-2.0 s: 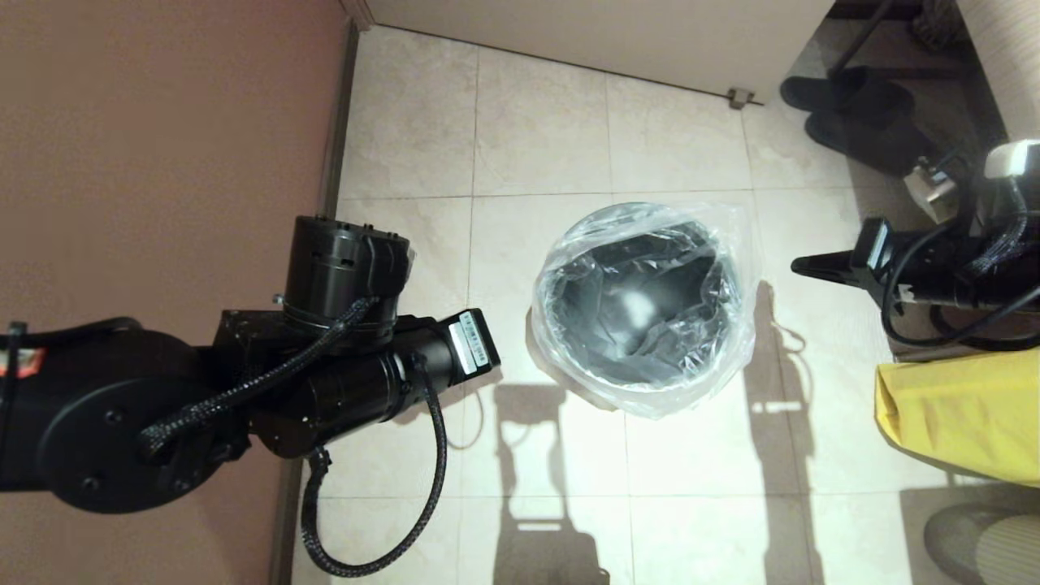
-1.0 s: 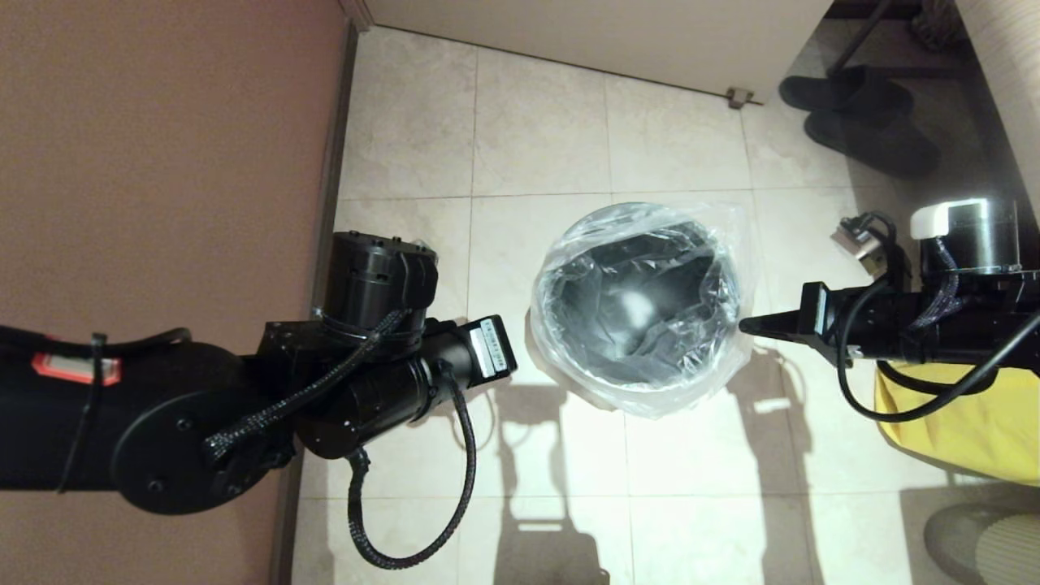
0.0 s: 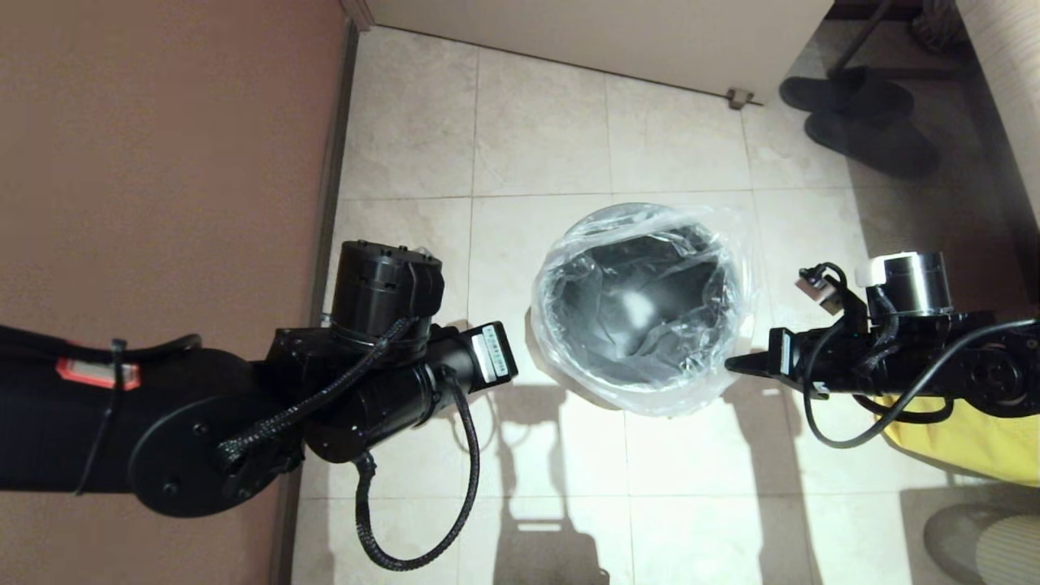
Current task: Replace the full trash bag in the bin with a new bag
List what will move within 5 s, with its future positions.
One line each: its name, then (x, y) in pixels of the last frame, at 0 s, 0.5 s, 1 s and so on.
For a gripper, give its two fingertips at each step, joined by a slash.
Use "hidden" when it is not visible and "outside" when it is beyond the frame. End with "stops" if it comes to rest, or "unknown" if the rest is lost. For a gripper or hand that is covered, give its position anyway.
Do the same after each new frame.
robot's left gripper: (496, 347)/(498, 346) (497, 347)/(498, 346) (494, 329)/(495, 329) (495, 269)/(497, 269) (523, 202)/(524, 201) (611, 225)/(612, 224) (627, 252)/(628, 252) (616, 250)/(617, 249) (598, 228)/(599, 228) (599, 208)/(601, 208) (588, 210)/(589, 210)
robot's right gripper: (728, 364)/(729, 364) (728, 374)/(729, 375) (756, 398)/(757, 399) (768, 415)/(769, 416) (789, 450)/(790, 450) (792, 445)/(793, 445) (797, 437)/(799, 438) (800, 438)/(801, 439) (803, 450)/(804, 450) stops

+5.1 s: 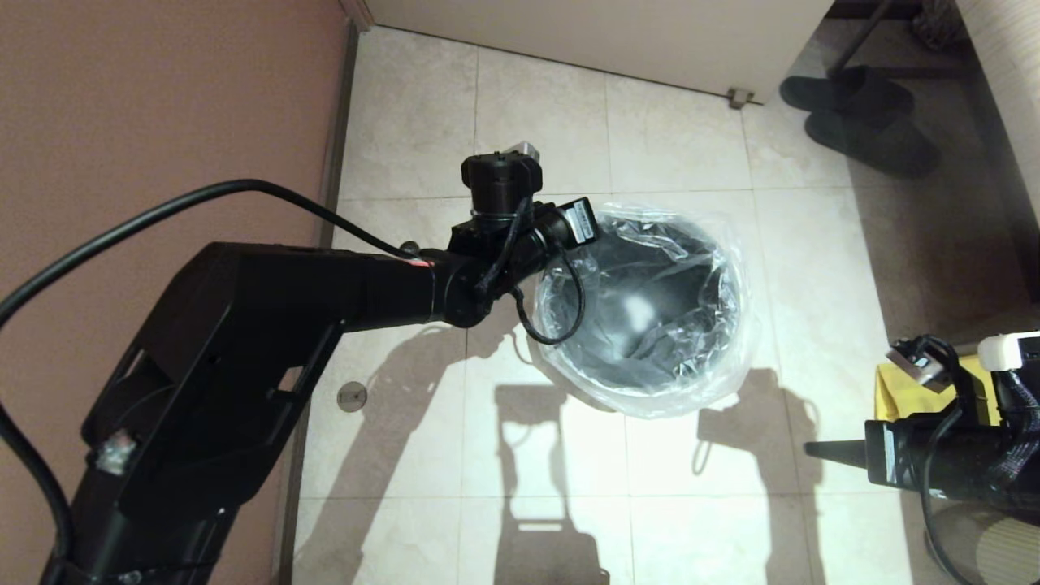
robot's left gripper: (586, 215)/(587, 215) (586, 225)/(587, 224) (575, 203)/(576, 203) (581, 233)/(582, 233) (592, 244)/(593, 244) (526, 250)/(528, 249) (433, 253)/(435, 253) (356, 239)/(358, 239) (249, 258)/(250, 258) (90, 266)/(93, 266) outside
robot's right gripper: (805, 448)/(807, 448) (819, 444)/(820, 445) (820, 452)/(821, 453) (832, 455)/(833, 455) (849, 458)/(850, 458) (862, 434)/(863, 434) (883, 409)/(883, 409) (917, 396)/(918, 396) (977, 386)/(977, 385) outside outside

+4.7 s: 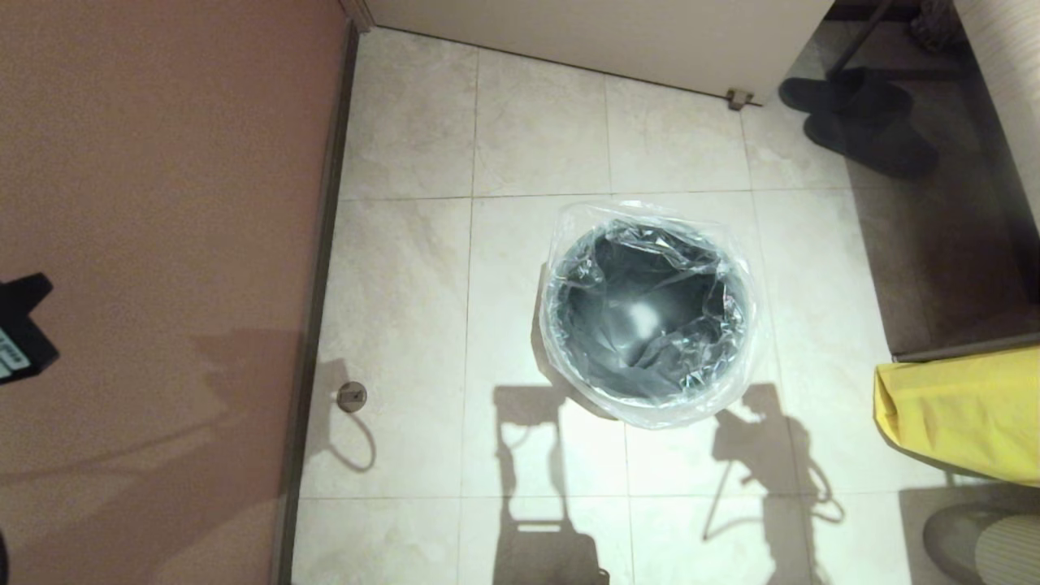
robot's left gripper: (30, 283)/(33, 282) outside outside outside outside outside outside outside stops

